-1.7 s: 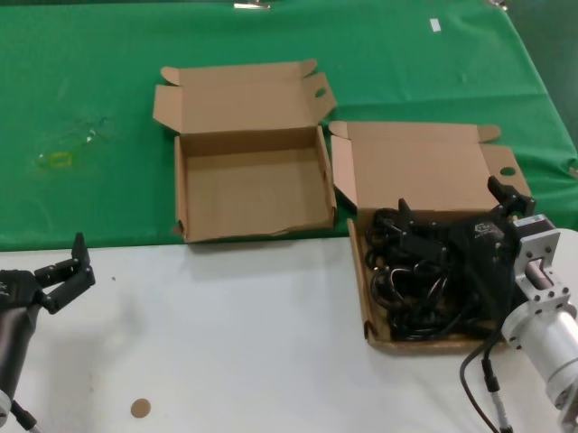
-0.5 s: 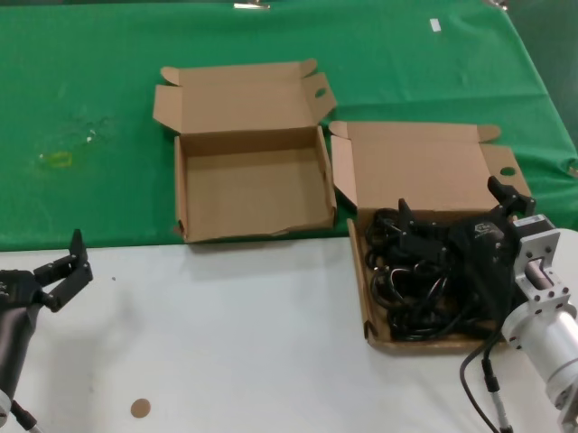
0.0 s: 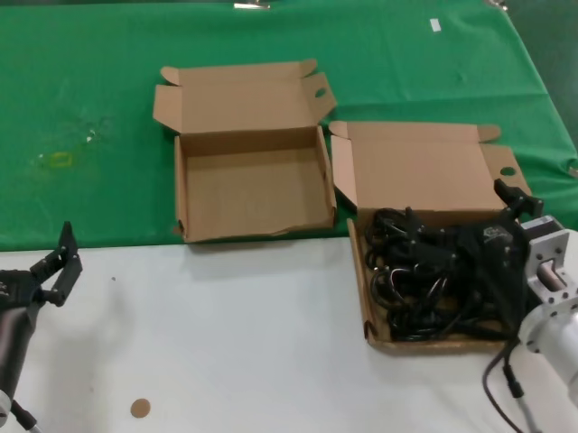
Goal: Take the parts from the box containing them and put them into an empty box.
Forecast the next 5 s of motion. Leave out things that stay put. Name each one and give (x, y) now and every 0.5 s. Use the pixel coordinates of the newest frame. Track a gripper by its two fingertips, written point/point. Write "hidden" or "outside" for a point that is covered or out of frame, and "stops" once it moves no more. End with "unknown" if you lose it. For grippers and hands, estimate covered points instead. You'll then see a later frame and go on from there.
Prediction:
black bundled power cord: (435, 276) (435, 276) (435, 276) (435, 276) (435, 276) (435, 275) (433, 268) (419, 247) (368, 198) (273, 155) (236, 145)
robot's left gripper: outside/(72, 230) (15, 227)/(53, 225) (27, 225)/(42, 224) stops
robot's right gripper: (413, 214)/(497, 186) (414, 239)/(486, 182) (430, 299)/(466, 215) (451, 324)/(457, 234) (458, 312)/(455, 232) (457, 303)/(452, 247) (451, 288)/(449, 260) (443, 268)/(443, 253) (382, 210)/(382, 195) (287, 164)/(288, 150) (246, 155)/(247, 141)

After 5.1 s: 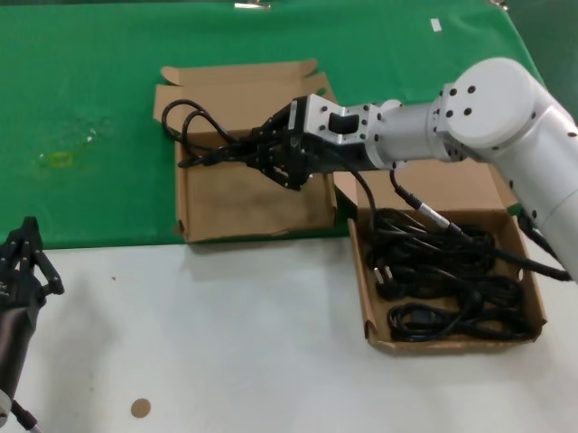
black bundled power cord: (231, 143) (231, 173) (232, 185) stops
robot's left gripper: (32, 224)/(38, 224) (32, 224)/(38, 224) (32, 224)/(38, 224) (29, 224)/(41, 224) (18, 226)/(50, 224) outside/(70, 229) outside/(78, 233) outside/(82, 235) stops
robot's right gripper: (246, 157)/(248, 143) (252, 166)/(254, 148) (266, 174)/(272, 133) (262, 186)/(278, 123) (260, 193)/(298, 122) (279, 194)/(336, 130) (319, 194)/(390, 146) (375, 200)/(457, 170) (406, 205)/(491, 183) stops

